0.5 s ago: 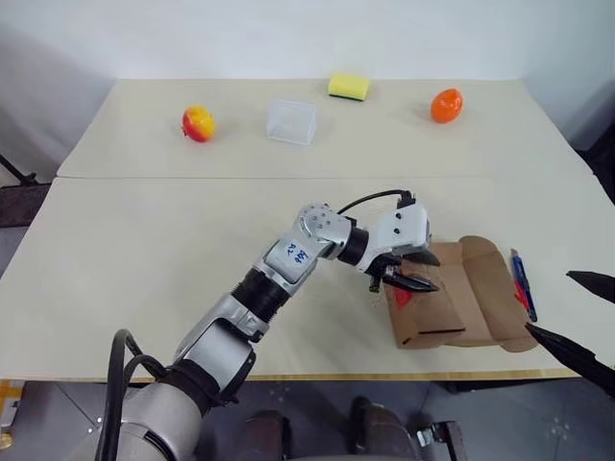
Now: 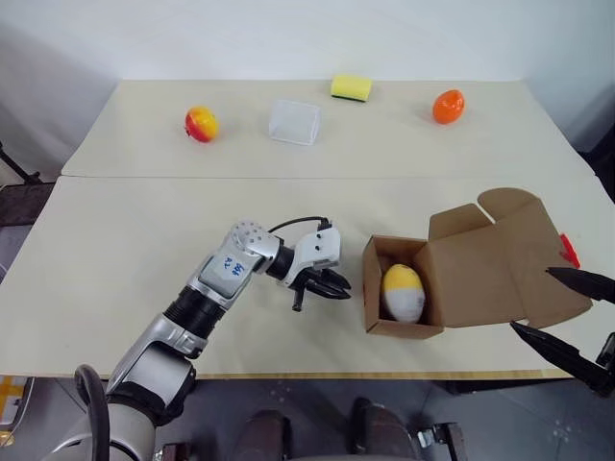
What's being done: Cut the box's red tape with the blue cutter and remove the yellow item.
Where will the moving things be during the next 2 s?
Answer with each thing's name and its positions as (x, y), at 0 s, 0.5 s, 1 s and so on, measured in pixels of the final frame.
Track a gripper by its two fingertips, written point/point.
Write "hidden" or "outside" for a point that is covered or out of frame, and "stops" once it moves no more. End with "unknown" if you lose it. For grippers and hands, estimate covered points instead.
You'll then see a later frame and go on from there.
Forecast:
yellow and white oval item: (403, 293) (403, 293) (407, 294) (409, 295) (434, 251)
left gripper: (351, 297)/(351, 287) (338, 283)/(336, 264) (407, 303)/(421, 258) (411, 311)/(423, 276) (438, 249)/(432, 229)
right gripper: (510, 323)/(546, 270) (507, 327)/(539, 275) (529, 340)/(565, 284) (533, 369)/(577, 314) (526, 359)/(567, 303)

